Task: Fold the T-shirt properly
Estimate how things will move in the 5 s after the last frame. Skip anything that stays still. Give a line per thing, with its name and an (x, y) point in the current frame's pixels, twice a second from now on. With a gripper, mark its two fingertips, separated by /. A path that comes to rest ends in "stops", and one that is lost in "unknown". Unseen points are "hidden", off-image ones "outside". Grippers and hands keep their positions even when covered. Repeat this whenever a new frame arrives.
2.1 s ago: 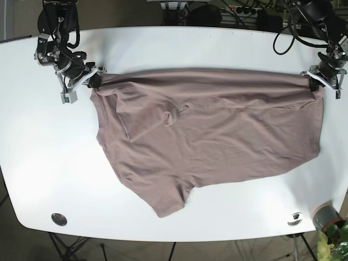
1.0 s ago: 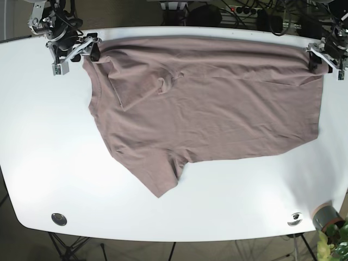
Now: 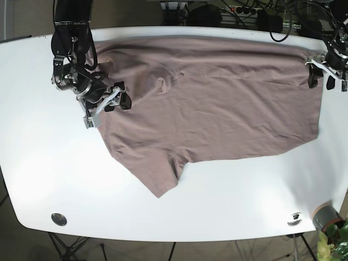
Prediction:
robot's left gripper: (328, 90)/(312, 88) (325, 93)/(310, 91) (325, 92)/(309, 90) (325, 91)/(309, 89) (325, 91)/(309, 89) (324, 91)/(308, 89) (321, 80)/(306, 79) (312, 77)/(302, 77) (318, 74)/(309, 74) (323, 78)/(313, 77) (333, 106)/(315, 105)
robot's right gripper: (129, 108)/(114, 109) (140, 105)/(125, 107) (136, 103)/(135, 103) (137, 114)/(135, 114) (130, 127)/(126, 127) (127, 117)/(108, 120) (121, 78)/(103, 82) (103, 67)/(100, 67) (99, 65)/(95, 65) (98, 62)/(94, 62) (103, 95)/(86, 96)

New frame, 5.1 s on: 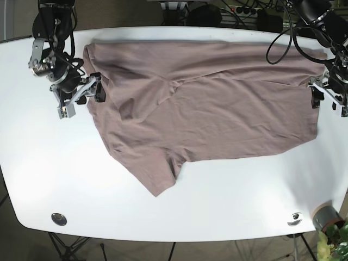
dusty pink T-shirt: (196, 105) (196, 105) (196, 105) (196, 105) (196, 105) (196, 105) (196, 105) (196, 105) (196, 105) (195, 97) (194, 89)
robot's left gripper: (333, 110)/(315, 109) (332, 125)/(313, 123) (326, 120)/(307, 119) (326, 117)/(307, 115) (335, 126)/(316, 125) (329, 139)/(308, 141) (324, 141)/(306, 146) (318, 139)/(301, 146) (306, 142)/(306, 142) (311, 147)/(310, 148) (314, 138)/(313, 138)
robot's right gripper: (103, 102)/(86, 103) (101, 140)/(85, 139) (112, 161)/(98, 160) (117, 157)/(104, 156) (127, 155)/(113, 155) (127, 153)/(125, 153) (127, 153)/(125, 153) (127, 153)/(126, 153) (127, 154)/(125, 154) (114, 155)/(112, 155) (99, 141)/(97, 141)

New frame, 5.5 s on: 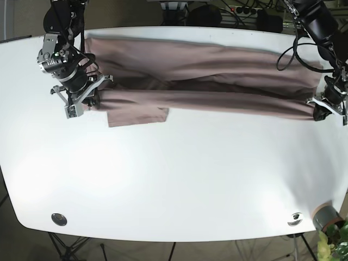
dusty pink T-shirt: (193, 81) (193, 78) (193, 76) (192, 74) (192, 74) (193, 74) (193, 73) (192, 72) stops
robot's left gripper: (319, 120)/(319, 120) (319, 100)/(318, 100) (331, 114)/(315, 112) (314, 115)/(298, 111) (313, 100)/(298, 99) (312, 100)/(297, 98) (312, 101)/(297, 99) (313, 101)/(298, 99) (315, 101)/(300, 99) (316, 122)/(300, 118) (295, 112)/(280, 104)
robot's right gripper: (95, 104)/(93, 105) (102, 83)/(96, 84) (108, 97)/(91, 98) (118, 119)/(102, 119) (126, 117)/(110, 118) (133, 114)/(131, 114) (133, 100)/(132, 100) (120, 80)/(118, 80) (110, 70)/(96, 69) (133, 91)/(112, 93) (131, 70)/(111, 72)

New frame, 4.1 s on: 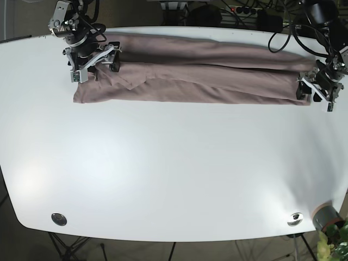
dusty pink T-shirt: (191, 71) (191, 71) (189, 71) (186, 88) (188, 114) (189, 114) (189, 114) (189, 114) (189, 114) (182, 114) (166, 114)
robot's left gripper: (315, 102)/(300, 99) (308, 122)/(292, 117) (295, 106)/(280, 99) (294, 109)/(279, 105) (295, 128)/(281, 126) (317, 131)/(299, 132) (313, 115)/(296, 118) (308, 115)/(292, 118) (299, 114)/(296, 114) (285, 123)/(283, 122) (227, 120)/(224, 118)
robot's right gripper: (114, 72)/(95, 70) (138, 92)/(116, 95) (128, 70)/(108, 72) (130, 94)/(112, 95) (128, 125)/(111, 125) (124, 127)/(107, 127) (125, 124)/(108, 124) stops

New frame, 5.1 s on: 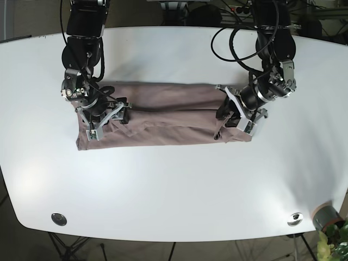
dusty pink T-shirt: (163, 114) (161, 114) (161, 114) (161, 114) (161, 114) (161, 114) (162, 114) (164, 114) (163, 115) (167, 115) (181, 115)
robot's left gripper: (221, 120)/(219, 119) (213, 125)/(210, 123) (210, 126)/(194, 120) (194, 142)/(178, 128) (237, 134)/(219, 127) (254, 126)/(239, 123) (248, 125)/(247, 125) (246, 120)/(245, 120) (245, 120)/(245, 120) (233, 116)/(232, 116) (222, 115)/(222, 114)
robot's right gripper: (125, 122)/(107, 122) (125, 122)/(107, 122) (125, 122)/(107, 122) (125, 122)/(107, 122) (127, 136)/(110, 136) (83, 140)/(72, 132) (77, 123)/(69, 114) (107, 125)/(97, 117) (106, 122)/(103, 120) (100, 128)/(98, 128) (152, 123)/(149, 124)

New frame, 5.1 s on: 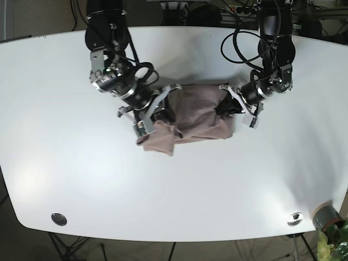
dusty pink T-shirt: (184, 115) (189, 116) (190, 115) (191, 113) (192, 113) stops
robot's left gripper: (223, 114)/(222, 114) (223, 114)/(223, 114) (226, 114)/(225, 114) (232, 120)/(232, 120) (281, 128)/(281, 128) (298, 117)/(297, 117) (304, 118)/(303, 118) (287, 123)/(286, 123) (289, 130)/(288, 130) (266, 136)/(266, 135) (224, 121)/(220, 118)
robot's right gripper: (167, 121)/(163, 122) (201, 125)/(198, 126) (217, 115)/(194, 128) (213, 113)/(185, 127) (194, 109)/(167, 120) (217, 113)/(192, 123) (245, 131)/(221, 146) (219, 102)/(202, 112) (241, 73)/(226, 85) (225, 97)/(209, 110) (170, 146)/(160, 149)

